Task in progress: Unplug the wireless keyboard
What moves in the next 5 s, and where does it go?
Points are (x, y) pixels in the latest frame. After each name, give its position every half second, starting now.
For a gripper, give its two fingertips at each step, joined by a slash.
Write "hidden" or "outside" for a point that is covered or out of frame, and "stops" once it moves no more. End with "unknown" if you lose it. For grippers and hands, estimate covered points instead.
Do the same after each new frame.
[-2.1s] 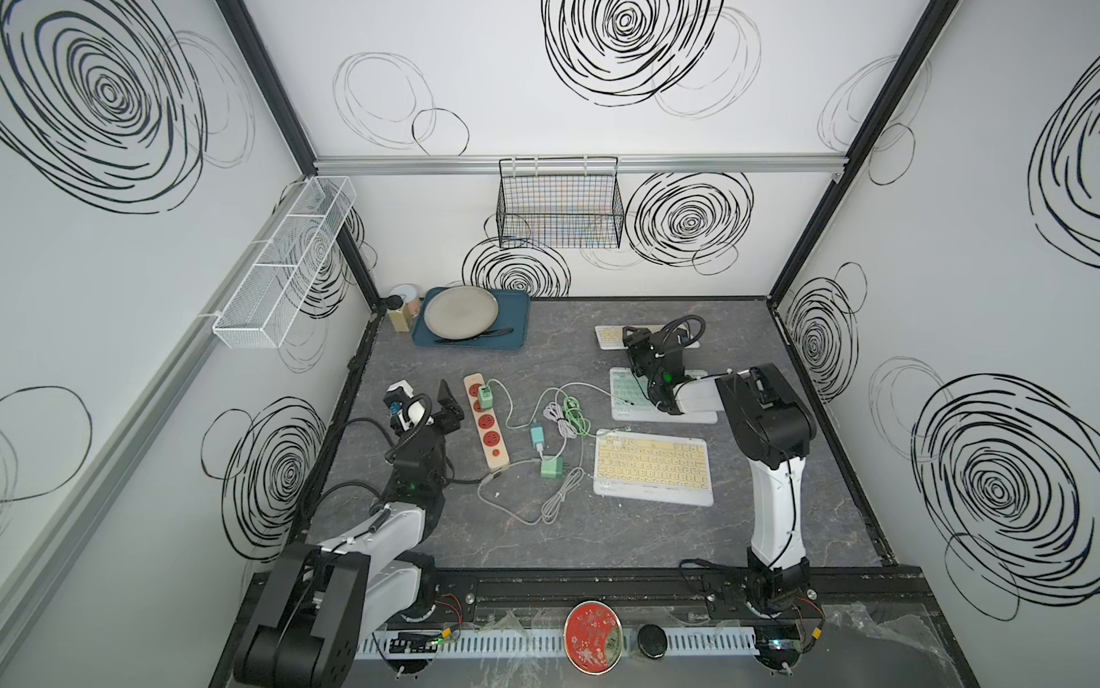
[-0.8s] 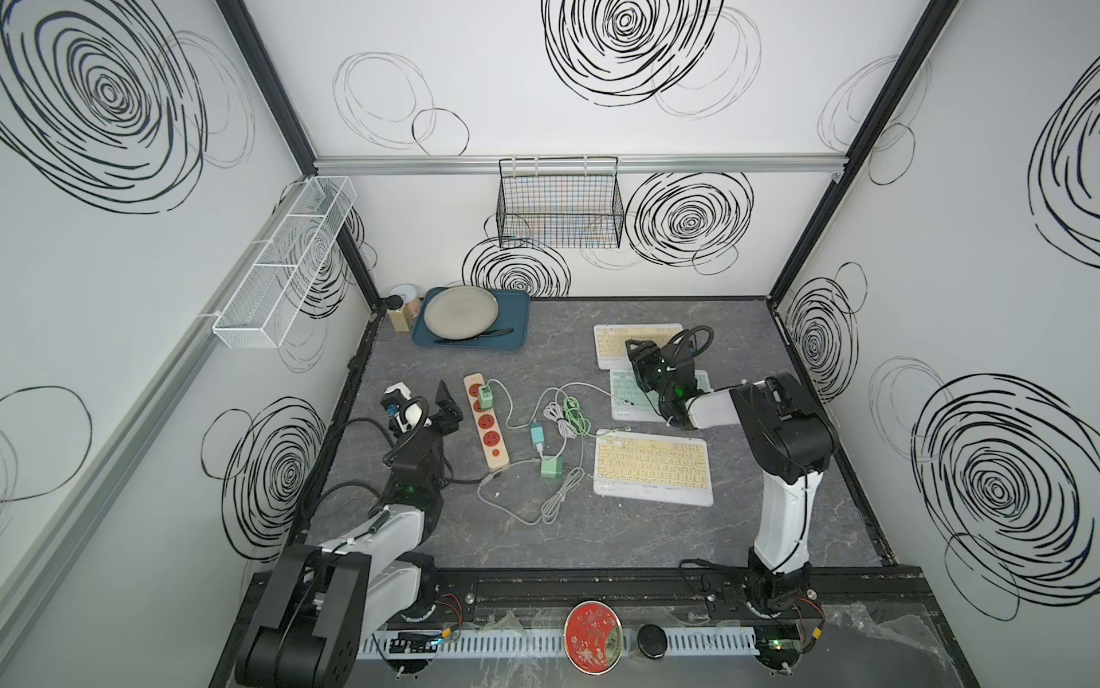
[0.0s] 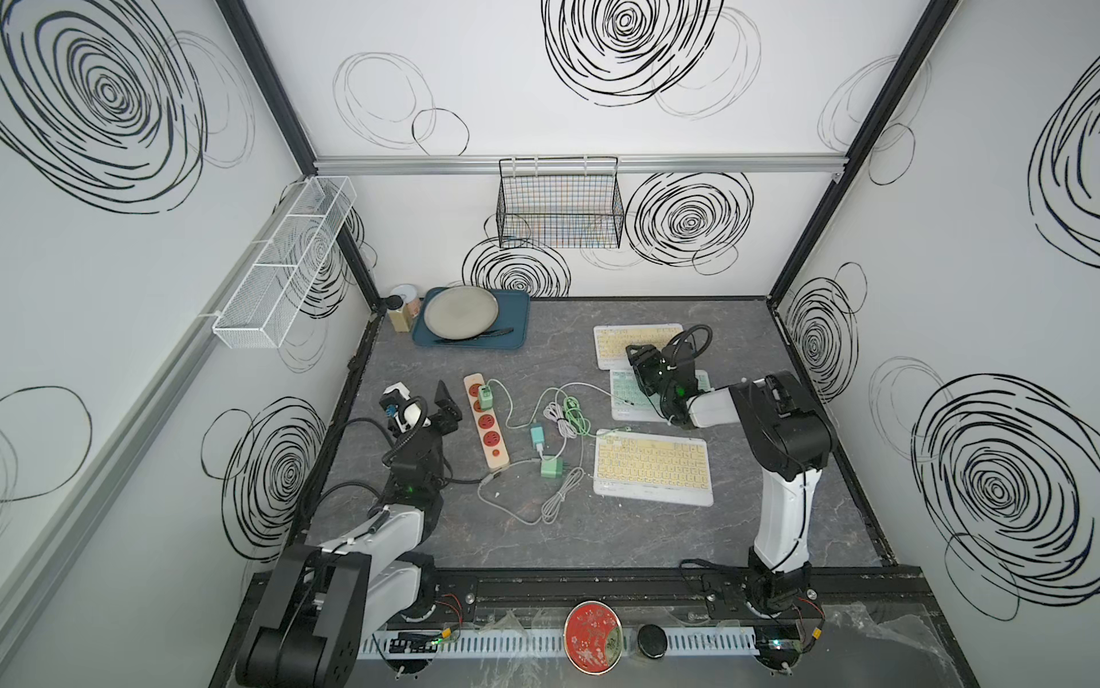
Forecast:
left gripper: (443, 380)/(462, 413) (443, 380)/(462, 413) (443, 380)/(462, 413) (441, 378)/(462, 411) (434, 373)/(457, 404) (417, 373)/(443, 392) (416, 397)/(441, 412) (419, 393)/(443, 410) (433, 396)/(455, 413) (438, 392)/(460, 410) (447, 380)/(467, 399)
right gripper: (627, 347)/(631, 359) (624, 348)/(627, 360) (624, 350)/(627, 362) (622, 350)/(627, 362) (605, 349)/(610, 365) (526, 372)/(534, 399) (467, 410)/(479, 437) (474, 399)/(484, 419) (474, 392)/(487, 407) stops

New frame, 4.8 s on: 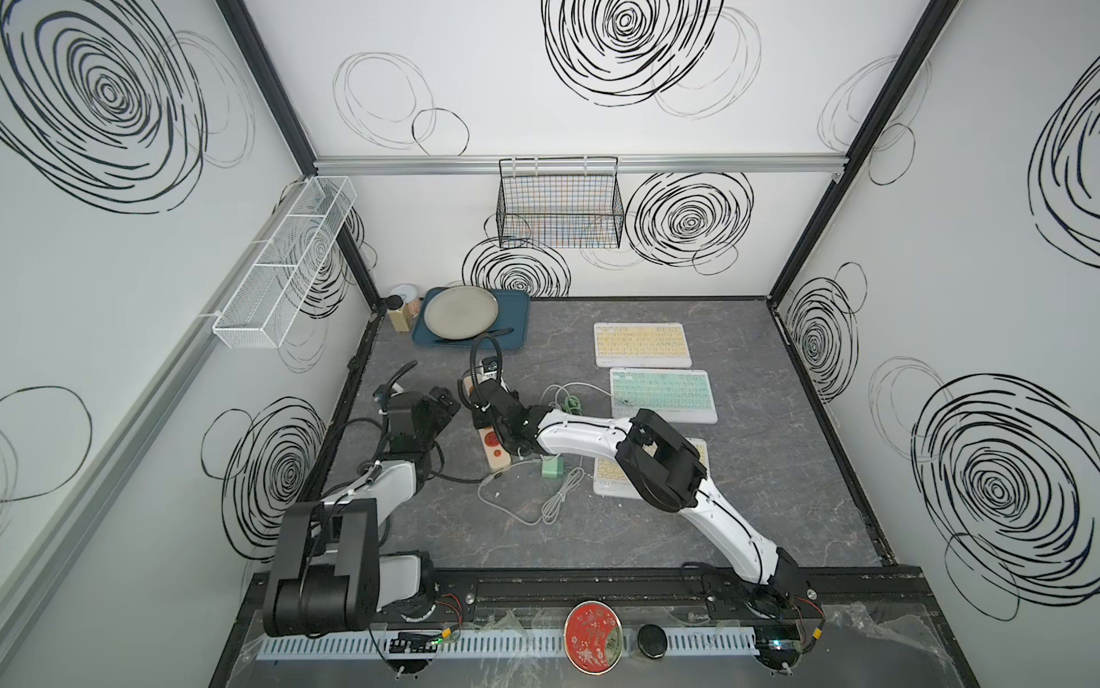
left gripper: (438, 387)/(461, 406) (459, 369)/(477, 388) (462, 367)/(479, 385) (466, 370)/(481, 387) (469, 372)/(482, 389) stops

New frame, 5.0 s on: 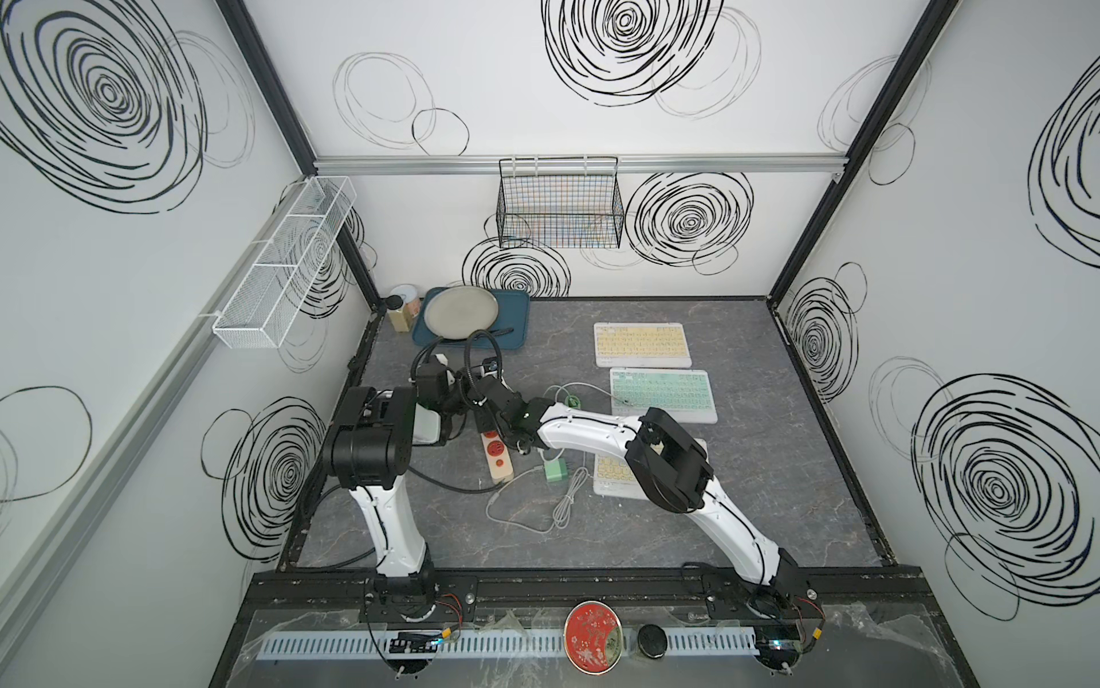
right gripper: (478, 404)/(492, 411) (474, 405)/(489, 411) (473, 406)/(488, 411) (473, 406)/(488, 411) (473, 404)/(488, 410) (473, 403)/(488, 408) (474, 401)/(488, 408) (473, 402)/(488, 408) (499, 378)/(509, 387) stops

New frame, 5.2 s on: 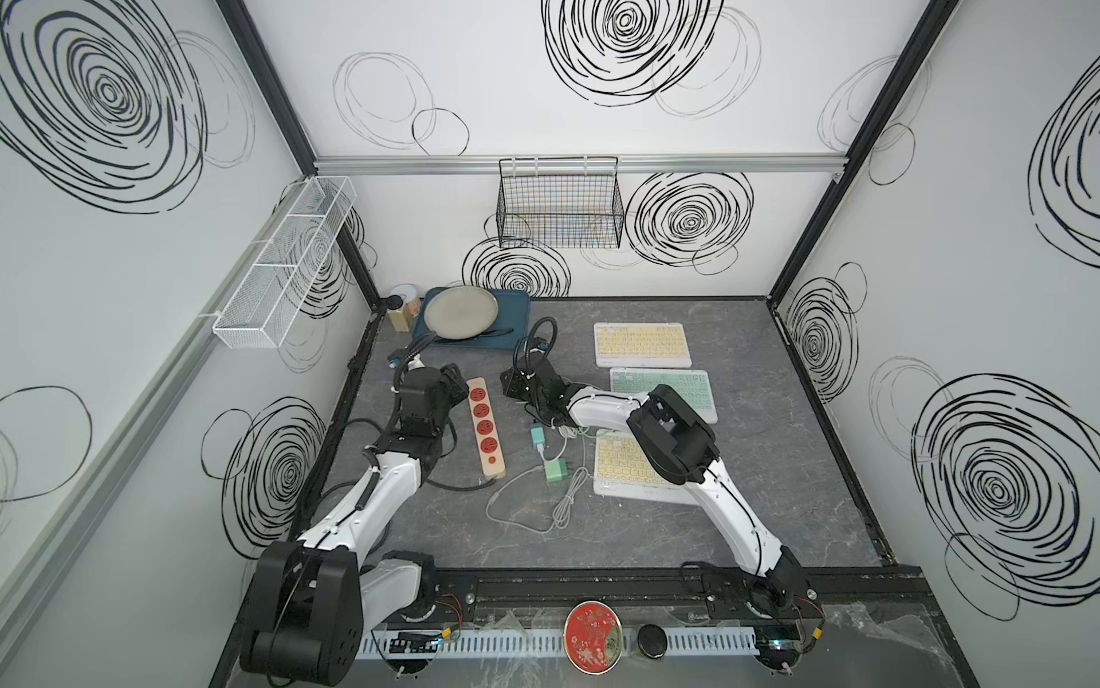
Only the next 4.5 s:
left gripper: (454, 365)/(467, 390) (459, 360)/(477, 385) (460, 357)/(477, 383) (459, 356)/(476, 382) (458, 356)/(476, 381) (451, 356)/(468, 382) (445, 357)/(462, 384) (445, 357)/(462, 385) (454, 387)/(469, 406) (449, 389)/(466, 408)
right gripper: (502, 377)/(511, 389) (499, 376)/(506, 391) (491, 374)/(496, 393) (492, 378)/(497, 398) (499, 382)/(502, 403) (490, 381)/(494, 401) (522, 351)/(526, 374) (620, 305)/(623, 337) (720, 384)/(715, 409) (717, 402)/(710, 427)

